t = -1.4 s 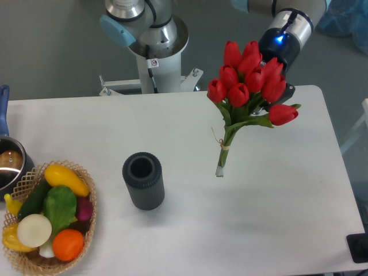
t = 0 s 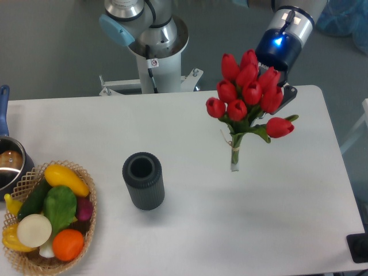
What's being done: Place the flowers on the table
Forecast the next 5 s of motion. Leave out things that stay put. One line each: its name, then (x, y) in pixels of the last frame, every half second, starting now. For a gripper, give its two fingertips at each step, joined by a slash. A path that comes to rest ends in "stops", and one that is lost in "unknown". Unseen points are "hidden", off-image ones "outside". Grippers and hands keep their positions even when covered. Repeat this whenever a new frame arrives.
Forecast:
red tulip bouquet: (249, 101) (257, 119) (253, 142) (239, 158) (231, 163) (225, 166) stops
gripper: (248, 127)/(228, 118) (267, 134)/(249, 127) (269, 141)/(253, 135) (251, 150)/(237, 143) (244, 153)/(232, 145) (239, 156)/(227, 148) (236, 156)/(224, 148) (236, 157)/(223, 149) (240, 158)/(222, 146) (275, 145)/(244, 131) (300, 145)/(259, 136)

